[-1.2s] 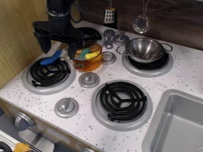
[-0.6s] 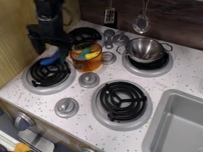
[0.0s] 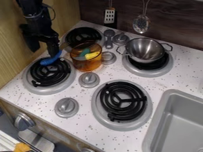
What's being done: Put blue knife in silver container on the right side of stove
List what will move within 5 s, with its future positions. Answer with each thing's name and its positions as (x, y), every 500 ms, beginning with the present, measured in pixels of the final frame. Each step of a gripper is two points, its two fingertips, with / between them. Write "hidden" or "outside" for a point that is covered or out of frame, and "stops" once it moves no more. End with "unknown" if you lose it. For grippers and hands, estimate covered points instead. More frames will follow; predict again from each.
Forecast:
blue-handled fork: (56, 55) (56, 55) (56, 55) (54, 55) (56, 48) (65, 42) (95, 44) (119, 50) (133, 50) (140, 48) (147, 46)
black robot gripper: (34, 52)/(54, 58) (39, 58)/(58, 63) (39, 61)/(55, 67) (39, 63)/(50, 68) (43, 58)/(52, 62) (51, 52)/(61, 56) (78, 54)/(89, 58) (103, 60)/(114, 65) (117, 60)/(128, 66) (125, 58)/(136, 63) (131, 56)/(143, 60)

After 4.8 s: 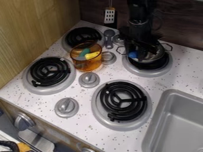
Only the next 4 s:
black robot gripper: (130, 56)/(141, 61) (130, 54)/(145, 59) (127, 53)/(146, 59) (121, 53)/(143, 62) (111, 55)/(133, 63) (100, 62)/(123, 70) (90, 70)/(114, 77) (93, 75)/(118, 80) (107, 74)/(134, 79)

